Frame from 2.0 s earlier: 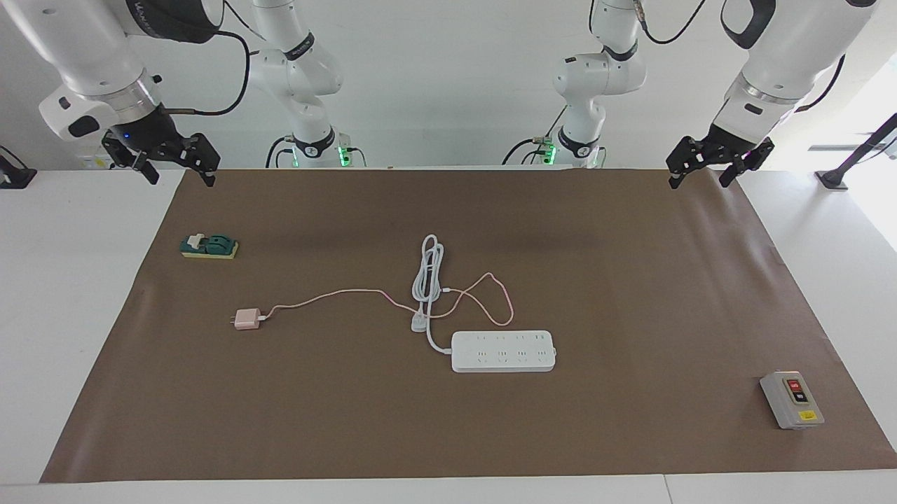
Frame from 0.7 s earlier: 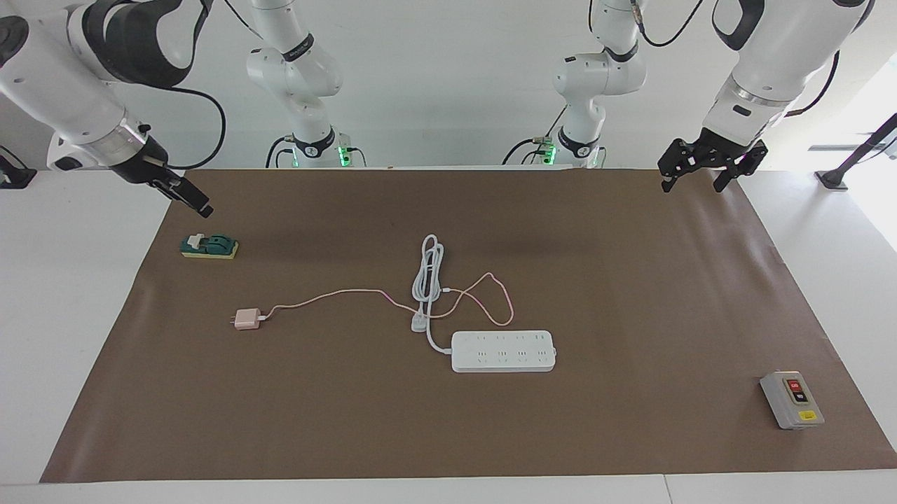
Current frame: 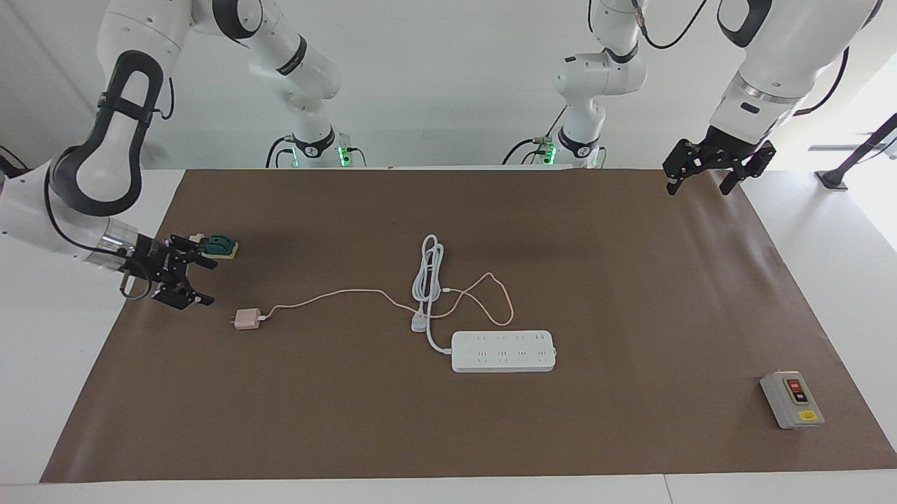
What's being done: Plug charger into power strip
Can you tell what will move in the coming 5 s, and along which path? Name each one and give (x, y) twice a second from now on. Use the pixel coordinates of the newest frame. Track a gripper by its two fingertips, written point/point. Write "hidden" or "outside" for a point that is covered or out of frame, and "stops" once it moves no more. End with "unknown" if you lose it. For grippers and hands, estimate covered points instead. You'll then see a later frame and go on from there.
pink charger with cable: (247, 319) (247, 319) (247, 319) (247, 319) (247, 319) (266, 310) (330, 297) (429, 287) (480, 284) (501, 283) (500, 284)
left gripper: (212, 301)/(216, 265) (229, 318)/(235, 280) (238, 330)/(243, 291) (244, 332)/(249, 302) (248, 329)/(252, 309) (265, 322)/(269, 301) (329, 309)/(333, 288) (428, 300)/(430, 279) (477, 296)/(482, 275) (497, 295)/(502, 275) (495, 296)/(501, 275)
right gripper: (671, 193)/(725, 193) (656, 192)/(712, 194) (621, 206)/(673, 215) (582, 212)/(622, 229) (543, 217)/(563, 240) (519, 234)/(526, 258) (509, 248)/(509, 274) (504, 257)/(501, 281) (503, 259)/(502, 285) (503, 260)/(505, 288) (503, 262)/(505, 292)

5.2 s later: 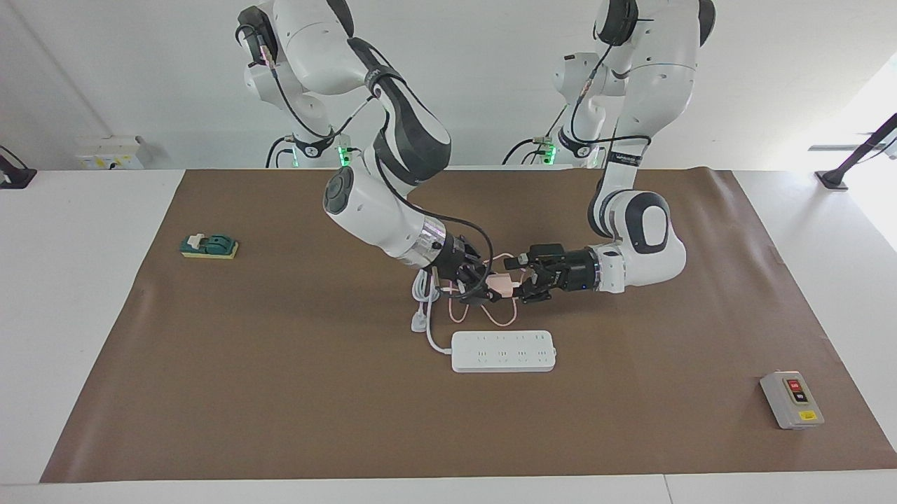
pink charger with cable: (499, 284) (499, 284) (499, 284) (513, 285) (552, 268) (603, 236) (652, 211) (682, 201) (676, 210) (646, 237) (617, 264)
left gripper: (495, 297)/(500, 276) (495, 297)/(500, 276) (495, 298)/(501, 275) (490, 307)/(493, 272) (432, 323)/(436, 276) (354, 324)/(358, 277) (299, 304)/(303, 280) (226, 271)/(258, 270) (177, 241)/(231, 241) (171, 216)/(226, 216) (164, 191)/(221, 190)
right gripper: (503, 263)/(505, 294) (500, 273)/(500, 302) (499, 280)/(499, 296) (511, 281)/(514, 295) (548, 265)/(554, 277) (598, 233)/(606, 243) (648, 210)/(654, 217) (679, 201)/(684, 205) (674, 211)/(679, 215) (646, 239)/(652, 244) (619, 267)/(624, 273)

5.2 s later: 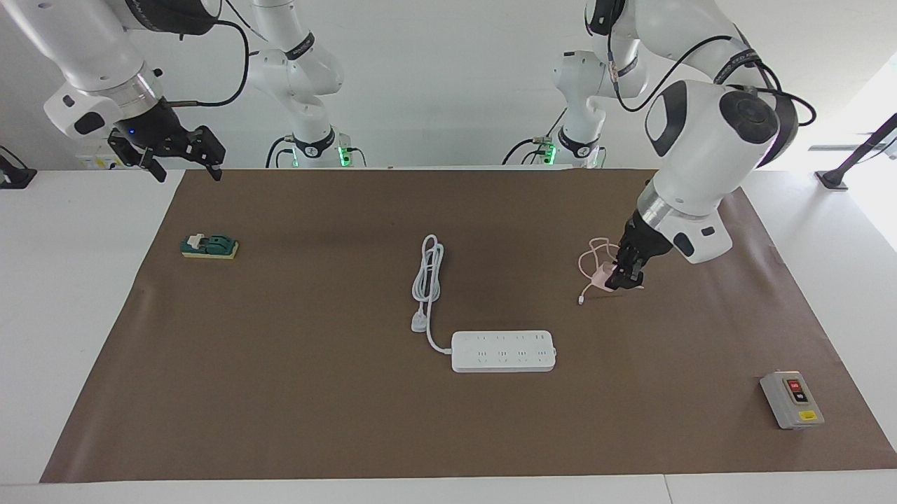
pink charger with cable: (603, 277) (575, 312) (554, 326) (548, 328) (545, 329) stops
right gripper: (605, 280)/(611, 287) (579, 312)/(581, 322) (559, 324)/(562, 337) (553, 327)/(556, 340) (550, 328)/(553, 341) stops

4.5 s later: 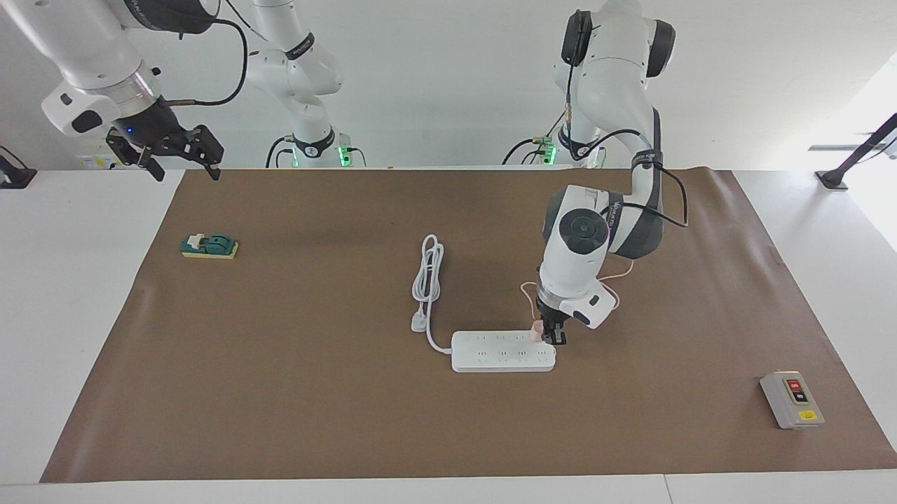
right gripper: (545, 329)/(548, 343) (544, 330)/(547, 344) (545, 330)/(548, 347) (546, 329)/(550, 349) (583, 315)/(586, 333) (680, 269)/(675, 277) (718, 200)/(726, 213) (700, 166)/(751, 160) (670, 166)/(723, 164) (656, 180)/(708, 178) (656, 183)/(708, 182)

